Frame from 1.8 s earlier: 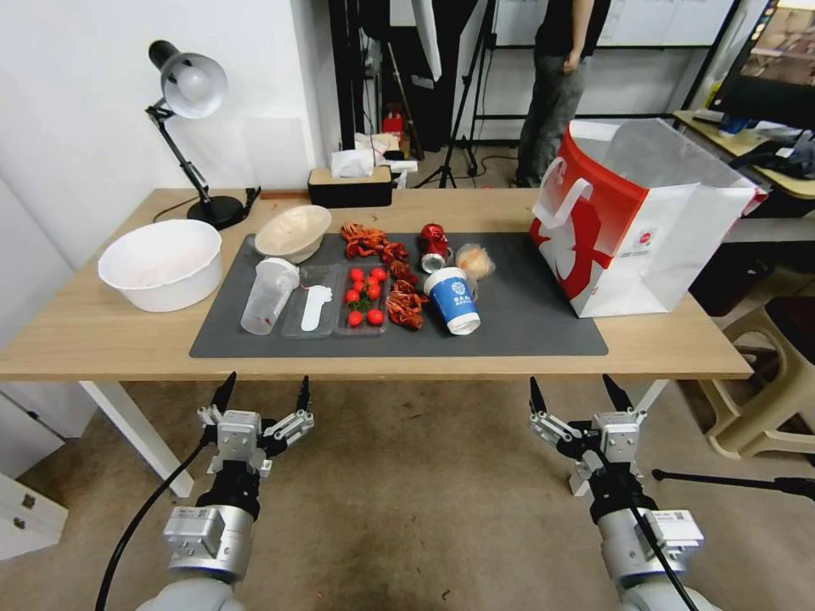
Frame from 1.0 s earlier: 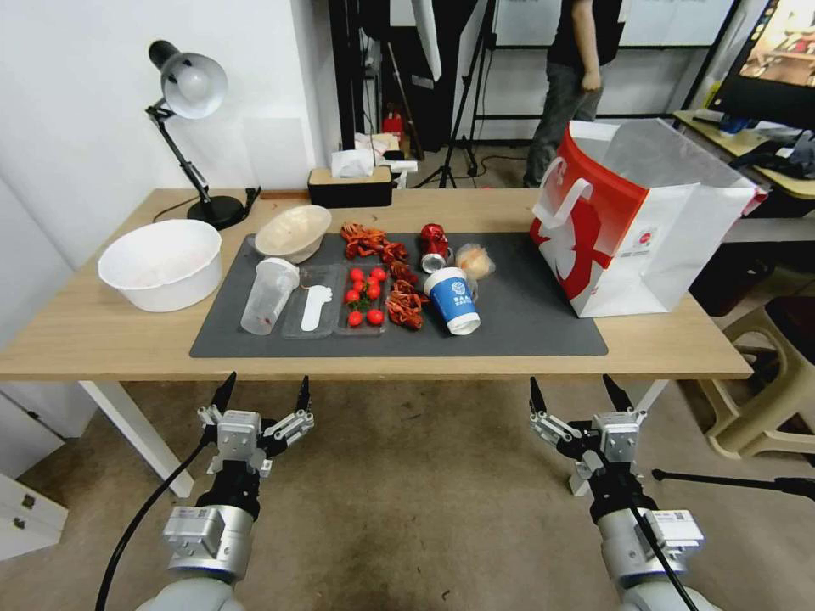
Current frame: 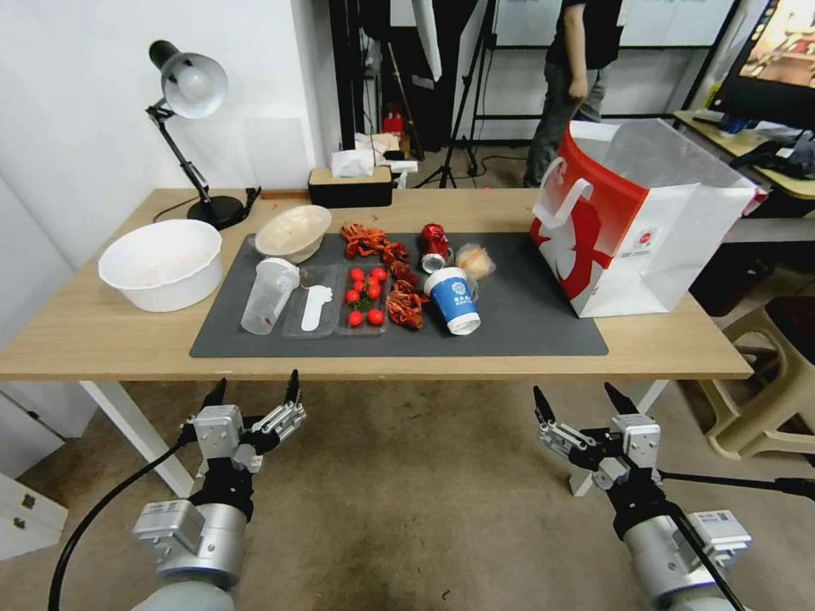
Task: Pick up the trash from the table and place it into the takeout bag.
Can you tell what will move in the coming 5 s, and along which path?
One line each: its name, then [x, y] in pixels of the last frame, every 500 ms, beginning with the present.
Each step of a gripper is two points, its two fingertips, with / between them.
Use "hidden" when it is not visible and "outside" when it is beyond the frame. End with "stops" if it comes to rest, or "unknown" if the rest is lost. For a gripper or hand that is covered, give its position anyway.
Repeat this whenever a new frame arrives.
blue and white paper cup: [453, 300] [453, 300] [453, 300] [453, 300] [453, 300] [453, 300] [467, 272] [521, 210] [665, 104] hidden hidden
robot's left gripper: [227, 379]/[295, 371] [232, 383]/[299, 375] [219, 388]/[287, 378] [202, 398]/[271, 385] [196, 398]/[266, 383] [194, 398]/[265, 383] [194, 399]/[264, 384] [188, 395]/[260, 379] [187, 394]/[259, 378] [183, 393]/[255, 377] [180, 391]/[252, 374]
robot's right gripper: [607, 382]/[538, 385] [592, 349]/[528, 356] [534, 289]/[484, 295] [478, 281]/[431, 288] [473, 293]/[426, 301] [473, 300]/[426, 307] [465, 303]/[442, 306] [517, 210]/[509, 211] [677, 112]/[674, 111] [686, 127]/[656, 125] [673, 146]/[614, 143]

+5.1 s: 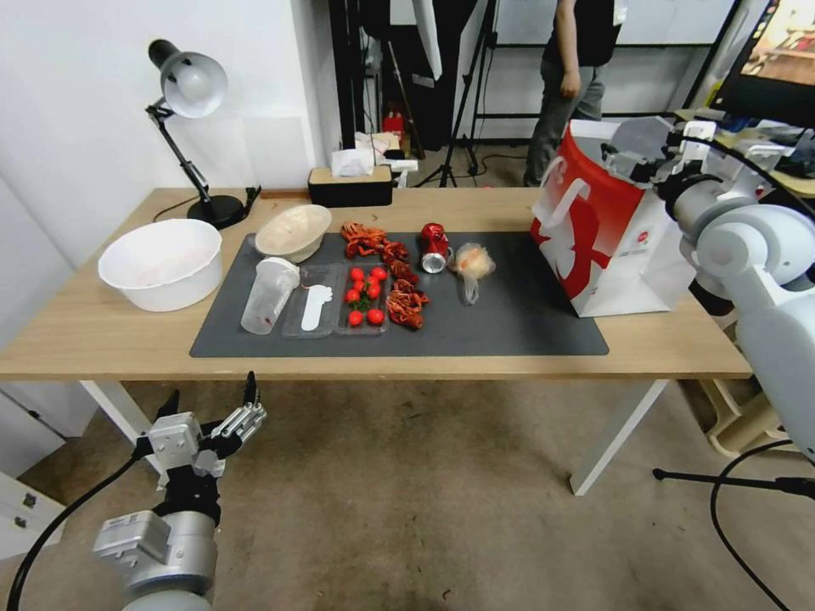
plastic-wrapped bun: [472, 266] [472, 266] [472, 266] [472, 266] [472, 266] [472, 266] [472, 266] [473, 261] [520, 193] [674, 89] [681, 117]
robot's right gripper: [669, 142]/[609, 139] [630, 130]/[568, 131] [613, 264]/[552, 270] [592, 280]/[536, 281] [531, 226]/[482, 227] [505, 240]/[461, 242] [496, 248]/[453, 251] [486, 260]/[460, 262] [501, 202]/[495, 203] [677, 89]/[669, 90] [707, 112]/[670, 115]

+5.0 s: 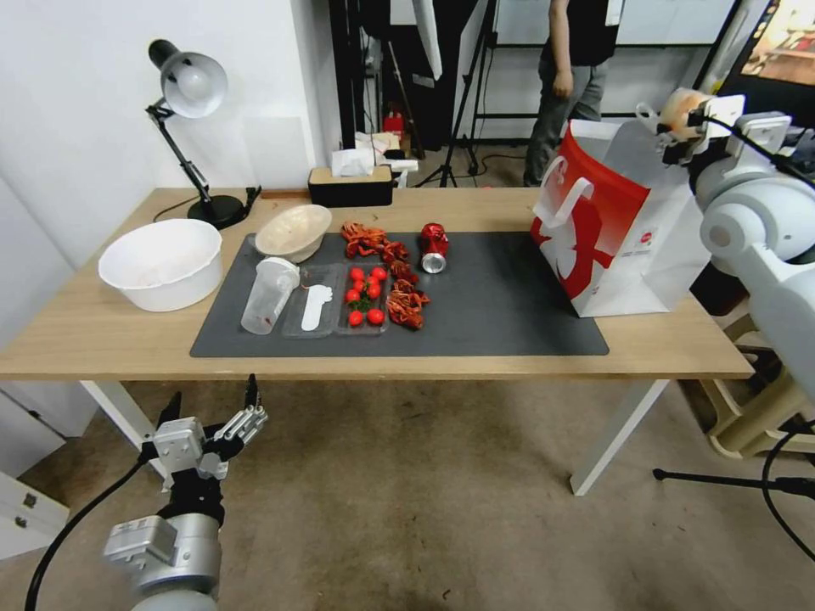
robot's right gripper: [707, 112]/[670, 115] [718, 123]/[645, 131] [653, 128]/[586, 129] [613, 224]/[551, 230] [589, 326]/[535, 332] [527, 266]/[478, 271] [484, 223]/[437, 223] [461, 230]/[417, 231] [458, 246]/[416, 246] [451, 254]/[430, 254] [495, 169]/[469, 171]

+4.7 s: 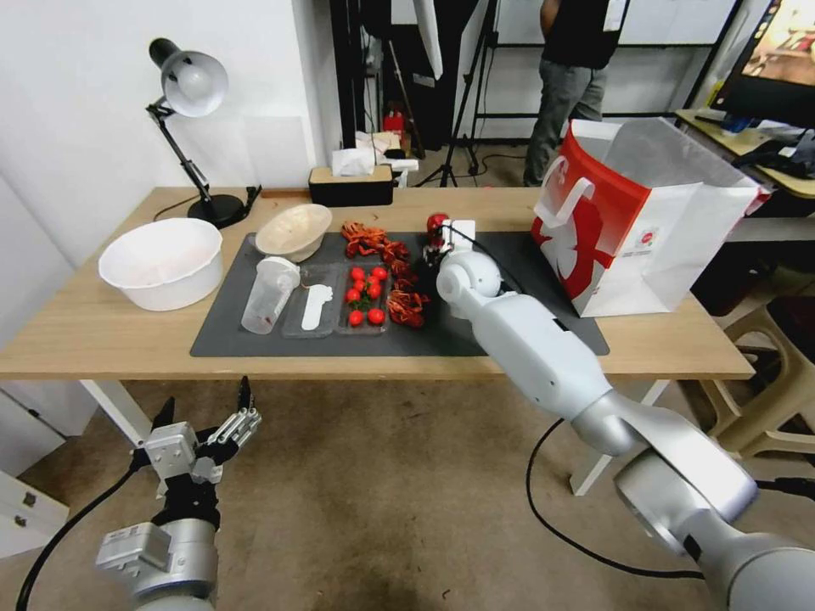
robot's left gripper: [175, 398]/[246, 378] [173, 395]/[245, 375] [178, 388]/[250, 369] [175, 389]/[248, 370] [170, 387]/[244, 367] [170, 387]/[242, 365] [182, 380]/[253, 362] [165, 348]/[235, 331] [200, 294]/[260, 295] [232, 280]/[284, 283] [252, 288]/[300, 287]
robot's right gripper: [453, 245]/[432, 245] [578, 103]/[546, 105] [677, 127]/[636, 127] [678, 127]/[609, 126] [618, 140]/[556, 141] [605, 252]/[549, 262] [594, 347]/[540, 358] [556, 364]/[505, 377] [557, 380]/[504, 392] [566, 385]/[513, 395] [566, 391]/[513, 401]

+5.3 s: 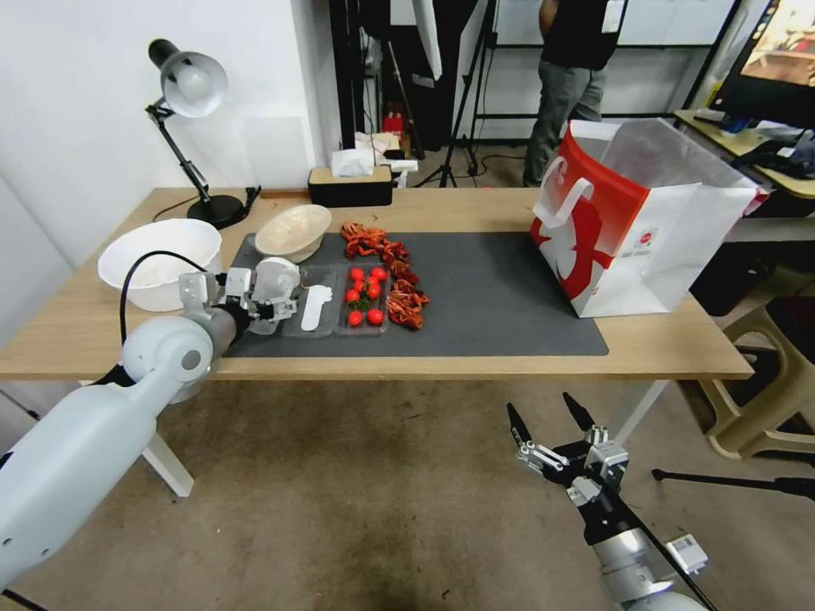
clear plastic cup with lid: [271, 295] [266, 293] [312, 208] [405, 139] [526, 107] [576, 94] [618, 99] [646, 130] [669, 155] hidden hidden
robot's left gripper: [251, 294]/[299, 293] [257, 301]/[285, 300] [278, 225]/[286, 225] [411, 149]/[413, 149] [545, 110]/[546, 111] [616, 90]/[617, 90] [621, 106]/[621, 106] [646, 130]/[646, 130] [646, 128]/[666, 142] [660, 124]/[717, 156] [529, 138]/[582, 168]
robot's right gripper: [566, 392]/[512, 403] [566, 395]/[512, 406] [564, 394]/[509, 405] [570, 394]/[514, 404] [570, 399]/[514, 409] [573, 403]/[515, 413] [576, 407]/[519, 417] [576, 409]/[519, 418] [574, 410]/[517, 419] stops

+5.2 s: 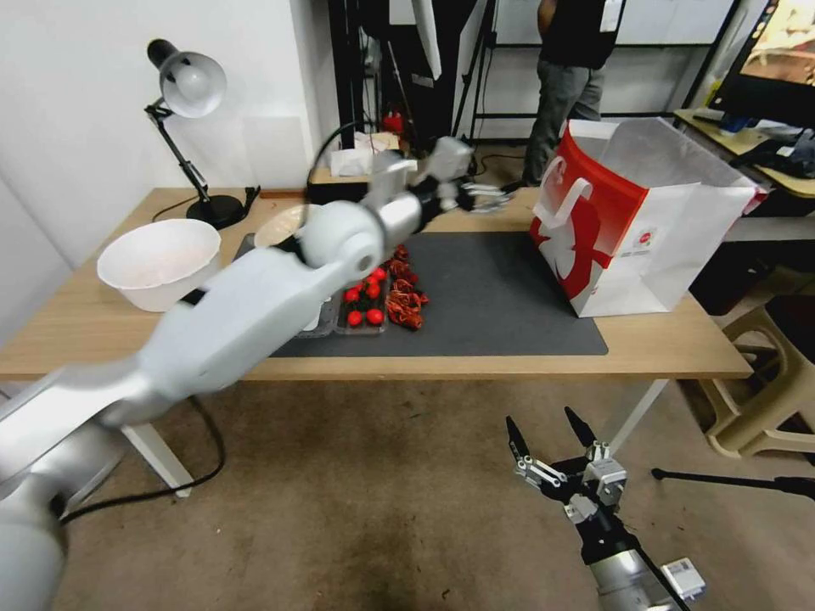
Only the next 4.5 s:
robot's left gripper: [486, 149]/[536, 177] [364, 203]/[413, 225] [256, 263]/[312, 275] [173, 348]/[239, 344] [179, 361]/[243, 354] [209, 303]/[270, 301] [256, 256]/[293, 228] [274, 261]/[303, 227] [277, 263]/[301, 231] [281, 254]/[290, 240]
robot's right gripper: [568, 407]/[512, 416] [560, 405]/[504, 416] [563, 401]/[506, 412] [578, 395]/[520, 403] [579, 396]/[521, 403] [574, 395]/[516, 403] [578, 401]/[519, 409] [579, 405]/[519, 414] stops

